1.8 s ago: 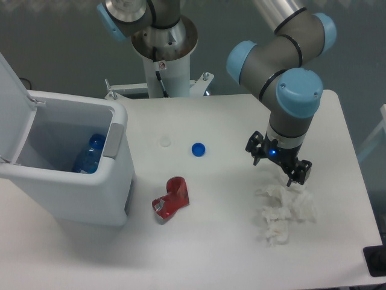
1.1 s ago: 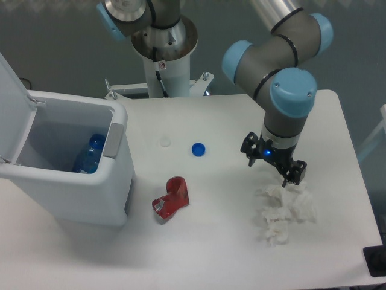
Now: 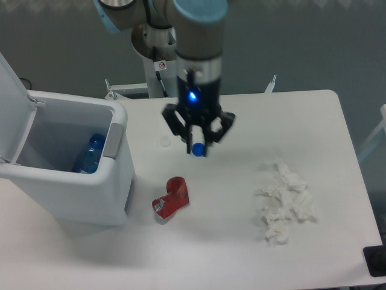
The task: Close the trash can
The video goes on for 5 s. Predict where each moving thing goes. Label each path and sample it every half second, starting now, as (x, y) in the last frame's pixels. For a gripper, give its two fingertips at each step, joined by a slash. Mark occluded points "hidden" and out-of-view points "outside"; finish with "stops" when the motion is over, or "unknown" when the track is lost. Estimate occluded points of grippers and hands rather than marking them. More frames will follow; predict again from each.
gripper: (195, 153)/(190, 152) (130, 110)/(130, 110) (22, 85)/(22, 85) outside outside outside (1, 65)/(1, 65) (7, 62)/(7, 62) outside outside outside

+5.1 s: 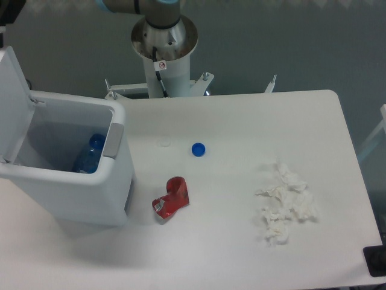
white trash can lid: (11, 105) (4, 103) (9, 105) (12, 107) (11, 108) (12, 107) (12, 107) (12, 107) (14, 107) (19, 107) (37, 117)
white trash can: (68, 158) (59, 157) (67, 159) (72, 159) stops
blue plastic bottle: (88, 161) (77, 158) (87, 160) (94, 162) stops
gripper: outside (9, 54)/(9, 54) (11, 58)/(11, 58) outside outside outside outside outside outside (7, 70)/(7, 70) (57, 86)/(57, 86)

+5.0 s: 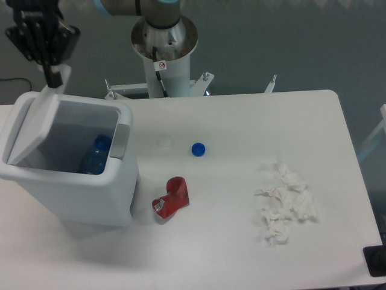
white trash can lid: (37, 117) (48, 124) (55, 131) (60, 135) stops
gripper: (57, 86)/(57, 86) (75, 101)/(75, 101) (101, 129)/(101, 129) (110, 141)/(110, 141) (107, 140)/(107, 140) (107, 140)/(107, 140) (103, 139)/(103, 139) (105, 144)/(105, 144) (105, 143)/(105, 143) (172, 142)/(131, 138) (283, 186)/(243, 176)

